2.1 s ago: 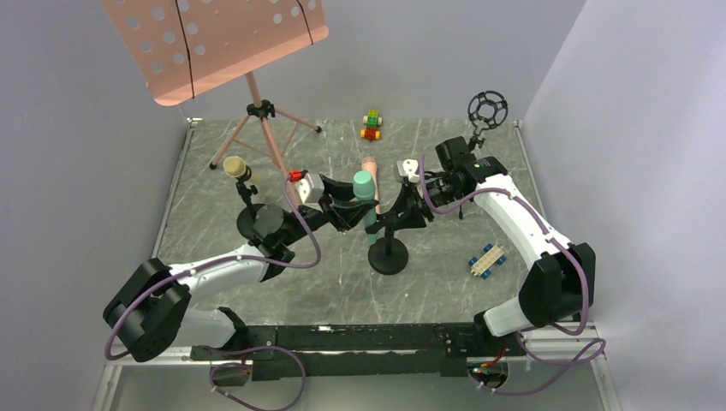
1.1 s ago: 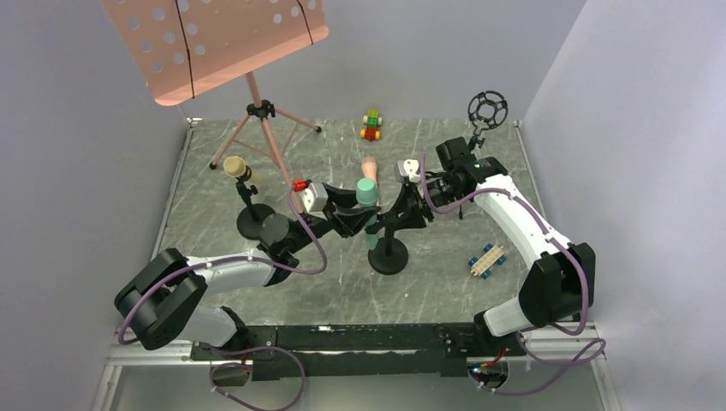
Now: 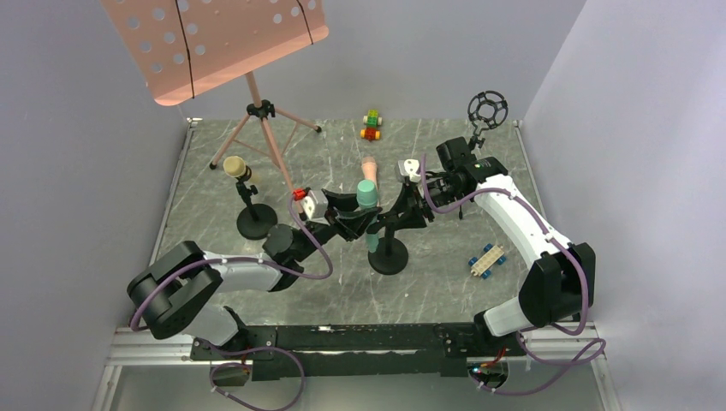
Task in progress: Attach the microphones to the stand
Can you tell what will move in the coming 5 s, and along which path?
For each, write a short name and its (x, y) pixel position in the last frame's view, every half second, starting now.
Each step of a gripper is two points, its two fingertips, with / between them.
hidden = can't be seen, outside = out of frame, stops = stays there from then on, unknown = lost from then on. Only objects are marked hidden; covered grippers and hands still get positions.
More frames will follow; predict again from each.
green microphone: (370, 213) (368, 216) (368, 216) (371, 216) (370, 216) (370, 217) (370, 217) (370, 217) (370, 217) (357, 214) (323, 203)
black round-base microphone stand: (388, 246) (388, 246) (388, 246) (388, 246) (388, 246) (388, 246) (388, 246) (388, 246) (388, 246) (384, 243) (357, 235)
robot's left gripper: (373, 196)/(381, 207) (369, 197)/(378, 208) (370, 198)/(378, 208) (371, 198)/(380, 209) (362, 189)/(382, 216) (316, 205)/(340, 230) (279, 238)/(306, 252) (275, 248)/(303, 260) (271, 249)/(299, 261) (266, 244)/(294, 257) (250, 233)/(280, 246)
robot's right gripper: (390, 227)/(388, 216) (389, 228)/(386, 217) (390, 230)/(386, 216) (393, 246)/(386, 216) (400, 239)/(395, 208) (411, 237)/(413, 204) (400, 256)/(400, 225) (394, 249)/(391, 224) (389, 238)/(387, 229) (388, 237)/(386, 230) (348, 222)/(347, 215)

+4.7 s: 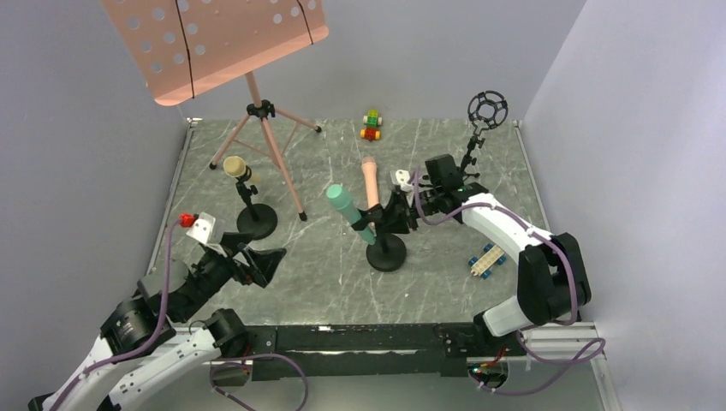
green microphone: (349, 212) (308, 188) (292, 159) (292, 155) (297, 161) stops
black round-base microphone stand: (382, 242) (343, 223) (327, 200) stops
robot's left gripper: (255, 234)/(285, 248) (249, 234)/(280, 247) (250, 239)/(280, 249) (250, 242)/(280, 251) (255, 243)/(284, 253) (278, 237)/(306, 251) (292, 232)/(319, 247) (297, 228)/(325, 245) (287, 219)/(317, 237) (268, 211)/(299, 228) (268, 214)/(298, 230)
robot's right gripper: (375, 231)/(373, 224) (331, 211)/(331, 204) (314, 181)/(315, 175) (316, 186)/(317, 180) (322, 204)/(327, 180) (363, 200)/(372, 173) (411, 219)/(423, 186) (435, 228)/(452, 201) (454, 226)/(477, 204) (466, 224)/(491, 206) (474, 225)/(499, 209)

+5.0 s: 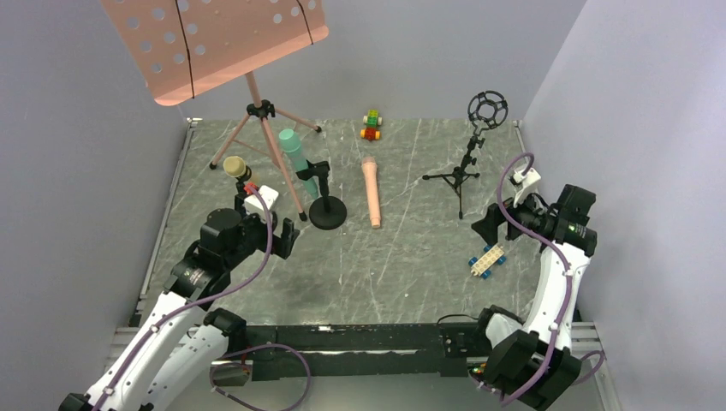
black tripod stand with ring mount: (472, 149) (472, 149) (472, 149) (472, 149) (471, 148) (465, 151) (435, 175) (414, 197) (421, 204) (427, 207) (427, 207)
robot's left gripper: (268, 214)/(298, 230) (266, 214)/(297, 231) (266, 214)/(296, 231) (266, 216)/(297, 233) (266, 216)/(296, 233) (265, 216)/(296, 233) (265, 215)/(295, 232) (266, 215)/(296, 232) (268, 215)/(298, 233) (287, 215)/(313, 233) (337, 202)/(367, 214)
robot's right gripper: (473, 224)/(498, 209) (489, 217)/(515, 207) (463, 168)/(493, 163) (457, 154)/(483, 155) (462, 148)/(473, 149) (460, 152)/(463, 152) (433, 172)/(436, 170) (413, 208)/(414, 206) (417, 222)/(426, 206) (451, 220)/(471, 194) (462, 226)/(492, 210)

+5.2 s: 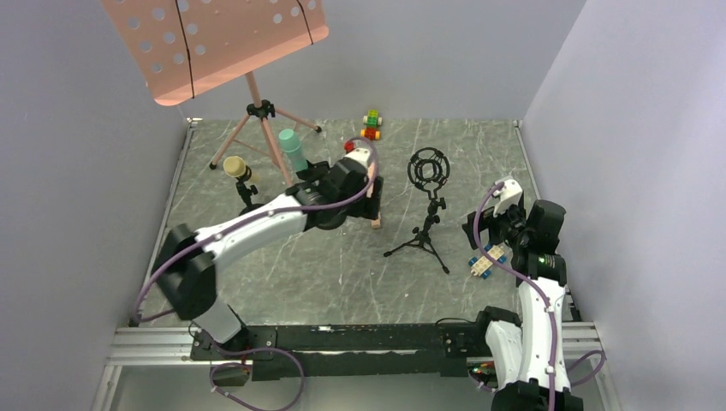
pink microphone: (372, 191) (372, 191) (372, 191) (371, 190) (363, 192) (353, 201) (350, 228) (350, 260) (379, 253) (393, 256) (396, 261)
robot's left gripper: (351, 201)/(378, 208) (371, 199)/(389, 202) (366, 203)/(383, 205) (367, 205)/(377, 206) (354, 207)/(364, 209) (347, 212)/(358, 214) (342, 241)/(351, 246) (338, 276)/(343, 285) (368, 267)/(371, 278) (378, 272)/(380, 284) (382, 274)/(383, 286)
robot's right gripper: (464, 225)/(494, 210) (466, 221)/(498, 207) (466, 221)/(498, 207) (466, 222)/(498, 207) (466, 221)/(498, 207) (467, 221)/(498, 207) (464, 225)/(494, 209) (456, 237)/(474, 203) (428, 261)/(430, 223) (417, 262)/(413, 226) (413, 264)/(406, 229)

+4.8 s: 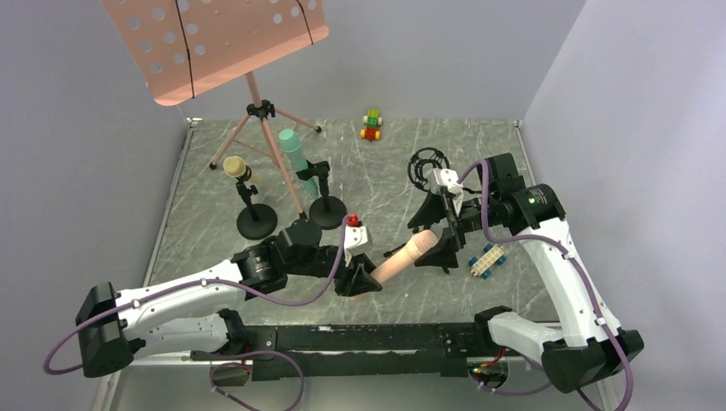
pink microphone: (396, 261) (396, 261) (398, 260) (423, 234) (457, 196) (471, 171) (463, 165) (460, 163) (451, 163) (445, 162) (430, 167)
robot's left gripper: (380, 275)/(382, 287) (382, 274)/(384, 286) (380, 270)/(383, 285) (327, 223)/(349, 257) (288, 230)/(316, 256) stops
robot's right gripper: (414, 262)/(407, 226) (413, 265)/(406, 234) (412, 261)/(407, 242) (430, 216)/(433, 194) (465, 186)/(479, 165) (478, 181)/(495, 162) (471, 171)/(487, 154) (467, 170)/(482, 152) (455, 169)/(469, 151) (447, 167)/(461, 148) (432, 173)/(443, 155)

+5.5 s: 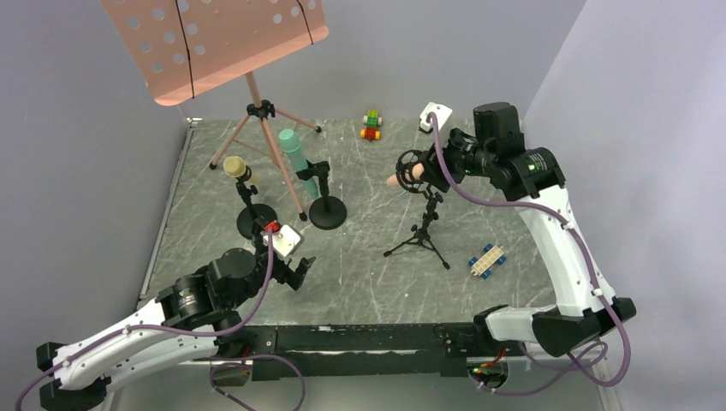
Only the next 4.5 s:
robot's left gripper: (287, 230)/(315, 256) (286, 230)/(314, 256) (286, 230)/(314, 256) (280, 228)/(310, 252) (304, 211)/(332, 233) (379, 237)/(398, 267) (410, 217)/(432, 245) (422, 206)/(440, 225) (429, 206)/(438, 214) (435, 206)/(437, 208)
robot's right gripper: (421, 176)/(432, 159) (412, 179)/(423, 162) (410, 179)/(425, 157) (441, 181)/(458, 157) (454, 207)/(480, 186) (445, 226)/(466, 207) (456, 217)/(483, 203) stops

